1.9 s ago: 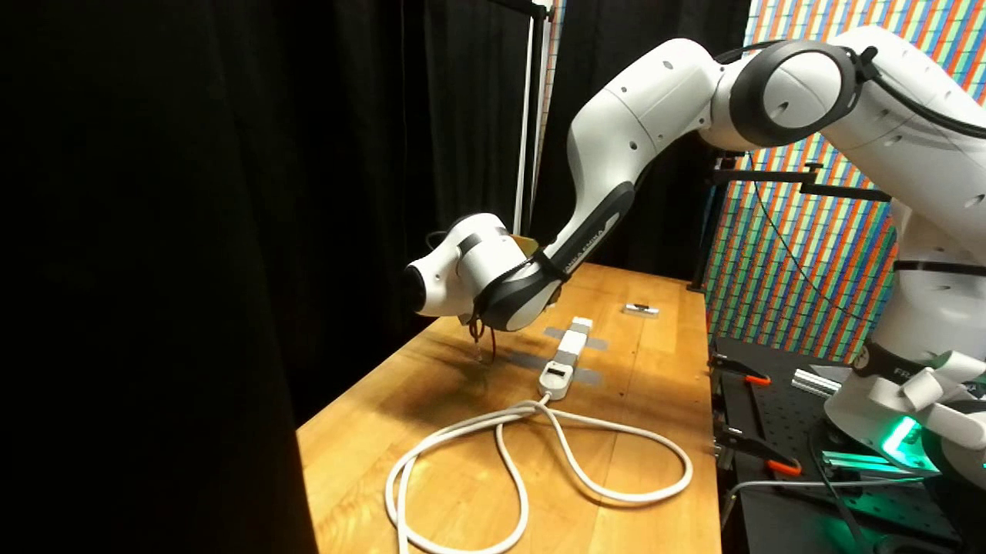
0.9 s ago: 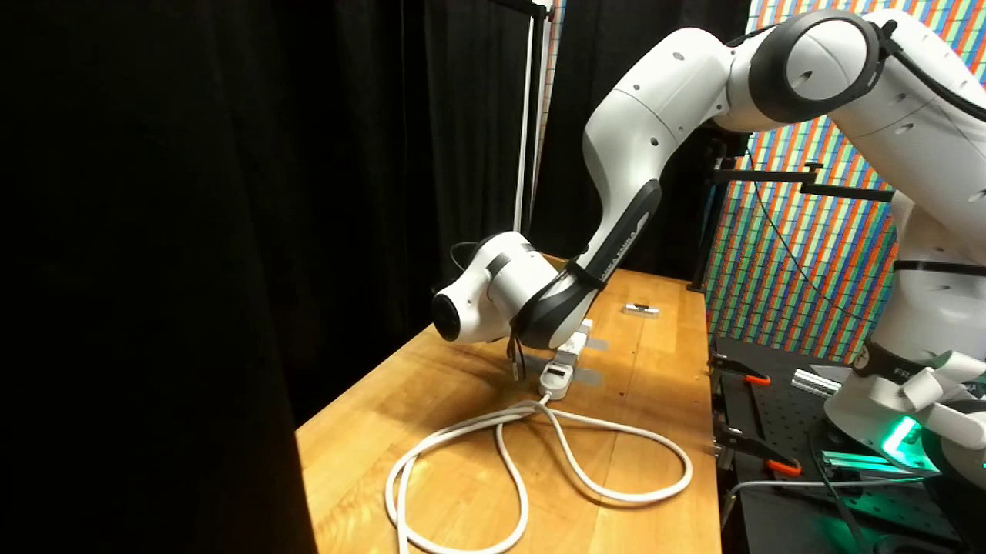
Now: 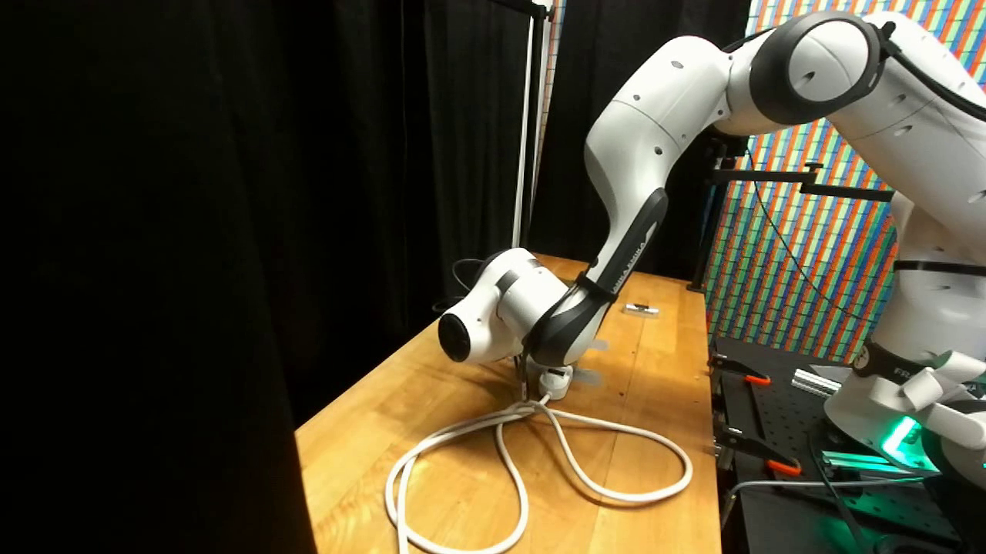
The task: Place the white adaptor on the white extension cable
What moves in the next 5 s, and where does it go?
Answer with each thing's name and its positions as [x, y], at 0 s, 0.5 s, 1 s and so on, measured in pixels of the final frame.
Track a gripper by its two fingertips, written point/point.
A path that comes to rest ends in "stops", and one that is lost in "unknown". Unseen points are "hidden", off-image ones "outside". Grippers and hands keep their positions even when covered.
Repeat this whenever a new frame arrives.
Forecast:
gripper: [563, 313]/[581, 320] [566, 315]/[585, 322] [566, 319]/[585, 325] [564, 319]/[583, 325] [562, 319]/[582, 324] [547, 318]/[586, 327] [550, 289]/[587, 294] [561, 252]/[597, 246] [584, 246]/[617, 240] [601, 275]/[623, 273] [639, 294]/[649, 295]

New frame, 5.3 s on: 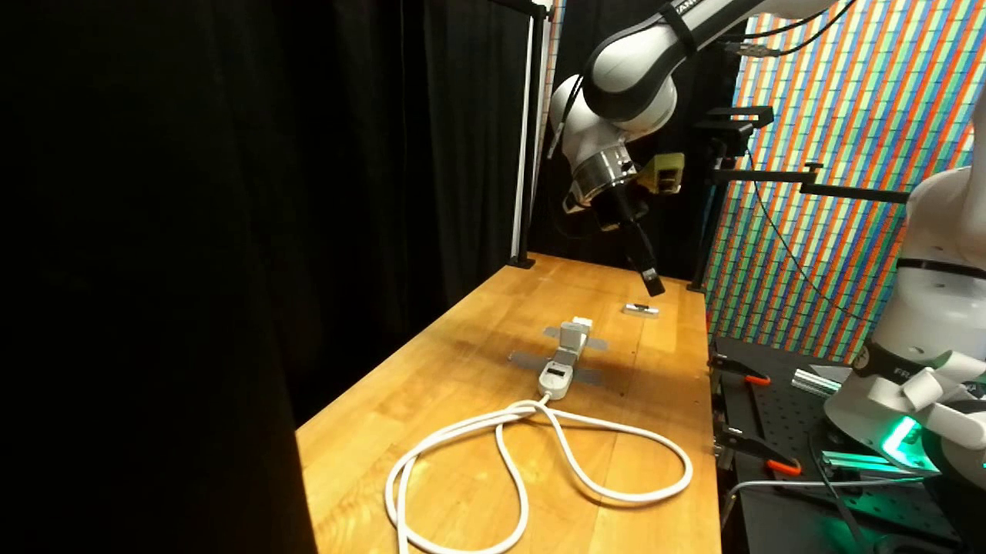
gripper: [657, 292]/[659, 294] [626, 294]/[622, 296] [583, 290]/[581, 291] [589, 294]/[587, 295] [592, 306]/[589, 307] [583, 312]/[580, 314] [575, 317]/[572, 318] [573, 325]/[570, 326] stops

